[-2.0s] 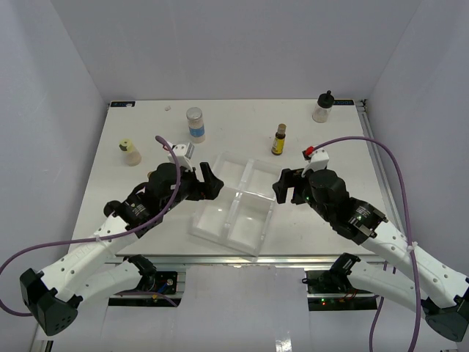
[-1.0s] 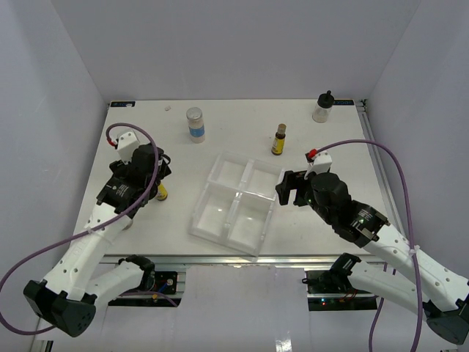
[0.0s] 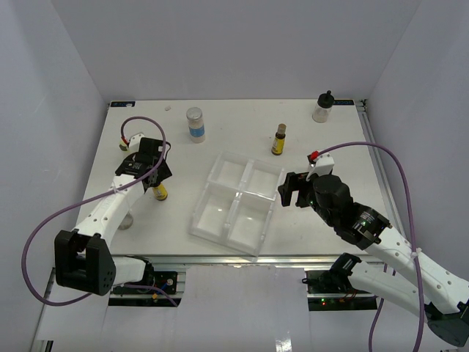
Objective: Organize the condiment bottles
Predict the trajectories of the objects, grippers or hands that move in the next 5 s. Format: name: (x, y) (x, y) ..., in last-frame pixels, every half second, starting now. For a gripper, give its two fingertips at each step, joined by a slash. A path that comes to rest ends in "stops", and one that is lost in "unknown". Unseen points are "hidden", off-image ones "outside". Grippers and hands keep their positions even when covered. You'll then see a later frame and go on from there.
yellow-labelled brown bottle: (157, 187) (162, 181) (190, 152) (217, 152) (228, 154) (230, 162) stops
robot's left gripper: (144, 182)/(162, 174) (150, 180)/(157, 177) (163, 154)/(172, 151) (208, 141)/(217, 141) (221, 144)/(230, 144) (228, 152)/(236, 153) (223, 152)/(240, 154) (216, 138)/(241, 139) (193, 158)/(219, 160) (188, 163)/(214, 164) (196, 168)/(220, 170)
robot's right gripper: (279, 187)/(303, 183) (279, 187)/(303, 183) (280, 187)/(304, 182) (279, 188)/(303, 183) (281, 190)/(304, 184) (283, 190)/(307, 184) (283, 190)/(307, 184) (280, 180)/(306, 174) (284, 146)/(308, 143) (275, 134)/(296, 131) (273, 131)/(288, 128)

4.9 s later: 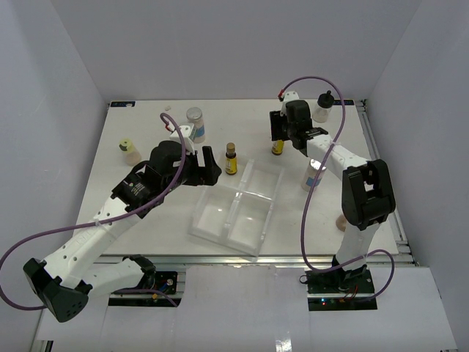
yellow-labelled brown bottle: (279, 140) (281, 142) (275, 133) (248, 154) (234, 166) (232, 170) stops
robot's left gripper: (196, 168)/(220, 170) (197, 168)/(221, 170) (191, 154)/(215, 152) (169, 165)/(191, 158) (165, 168)/(186, 159) (165, 170)/(186, 161) (164, 171)/(185, 162) (156, 172)/(178, 162) (133, 167)/(153, 152) (124, 161)/(141, 148) (119, 151)/(136, 140)
robot's right gripper: (273, 131)/(288, 128) (278, 128)/(285, 126) (277, 118)/(285, 115) (238, 145)/(244, 140) (229, 155)/(235, 150) (225, 161)/(231, 156) (225, 166)/(231, 160) (222, 166)/(236, 155) (231, 157)/(251, 143) (250, 157)/(272, 142) (257, 162)/(280, 148)

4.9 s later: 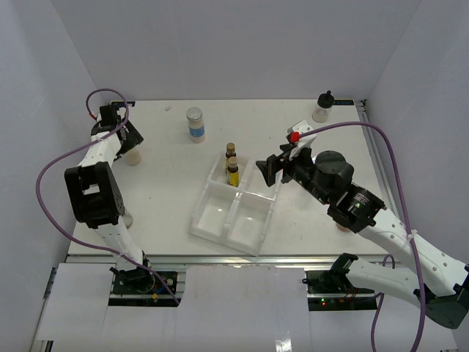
yellow-capped spice shaker: (130, 152) (130, 151) (152, 152) (184, 165) (204, 183) (214, 192) (216, 197) stops
robot's left gripper: (121, 156)/(138, 144) (122, 152)/(136, 144) (137, 152)/(149, 146) (173, 157)/(188, 155) (194, 182)/(208, 183) (207, 189)/(221, 191) (210, 192)/(224, 193) (211, 195)/(225, 197) (205, 195)/(228, 197) (189, 175)/(215, 168) (121, 176)/(141, 156)
robot's right gripper: (257, 161)/(279, 146) (259, 162)/(282, 148) (262, 161)/(286, 148) (271, 165)/(295, 152) (272, 167)/(296, 155) (271, 169)/(295, 158) (273, 169)/(297, 157) (275, 169)/(300, 157) (276, 169)/(300, 157) (274, 169)/(298, 158) (274, 173)/(297, 162)

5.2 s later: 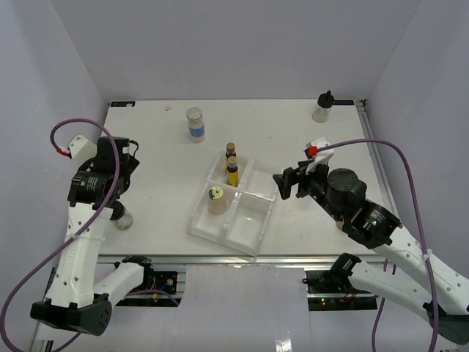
black-lidded glass jar: (119, 216) (119, 216) (119, 216) (119, 216) (119, 216) (119, 215) (117, 213) (115, 195) (160, 176) (199, 167) (241, 194)
robot's left gripper: (106, 186)/(125, 163) (100, 213)/(116, 190) (104, 217)/(119, 195) (104, 218)/(118, 196) (105, 220)/(119, 198) (111, 223)/(122, 204) (110, 221)/(120, 205) (108, 202)/(122, 188) (150, 174)/(169, 167) (191, 169)/(212, 170) (230, 195)/(250, 201)
robot's right gripper: (274, 175)/(298, 163) (278, 177)/(302, 164) (279, 177)/(303, 164) (278, 176)/(302, 164) (277, 177)/(301, 164) (278, 176)/(303, 164) (280, 176)/(305, 165) (280, 176)/(305, 165) (280, 176)/(305, 164) (280, 175)/(305, 164) (300, 167)/(327, 163)

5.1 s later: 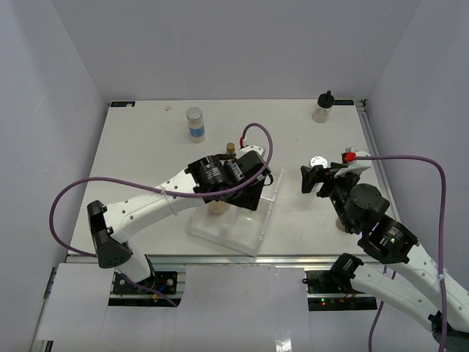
black-lidded glass jar: (246, 198) (251, 205) stops
pink-capped spice shaker: (350, 218) (350, 218) (350, 218) (350, 218) (350, 218) (350, 218) (350, 218) (350, 218) (349, 217) (349, 213) (354, 195)
robot's left gripper: (232, 195)/(253, 202) (241, 202)/(260, 209) (243, 206)/(260, 213) (238, 204)/(261, 213) (238, 188)/(265, 195) (203, 177)/(230, 177) (201, 178)/(228, 177) (203, 178)/(229, 177) (204, 178)/(231, 177) (203, 179)/(229, 178) (198, 169)/(223, 166)
robot's right gripper: (302, 166)/(330, 163) (310, 166)/(338, 165) (315, 166)/(343, 165) (316, 166)/(344, 165) (298, 162)/(327, 163) (343, 165)/(367, 181) (357, 189)/(375, 210) (347, 195)/(365, 215) (344, 202)/(360, 219) (352, 203)/(362, 213) (355, 186)/(367, 194)

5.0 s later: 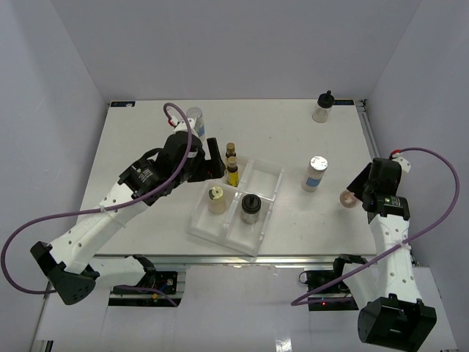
pink-capped spice shaker: (354, 195) (348, 153) (273, 165) (218, 198) (209, 209) (210, 213) (214, 214) stops
robot's left gripper: (198, 169)/(223, 166) (178, 163)/(199, 154) (152, 168)/(170, 156) (138, 172)/(156, 158) (135, 173)/(153, 159) (135, 173)/(153, 159) (135, 174)/(154, 160) (135, 173)/(154, 159) (138, 172)/(157, 160) (158, 172)/(175, 164) (192, 174)/(212, 176)
robot's right gripper: (355, 185)/(367, 194) (360, 130)/(375, 135) (273, 139)/(286, 135) (211, 196)/(221, 185) (204, 209)/(214, 198) (202, 212)/(212, 202) (205, 213)/(216, 204) (205, 213)/(219, 202) (213, 213)/(231, 200) (243, 148)/(268, 140) (310, 137)/(336, 141)

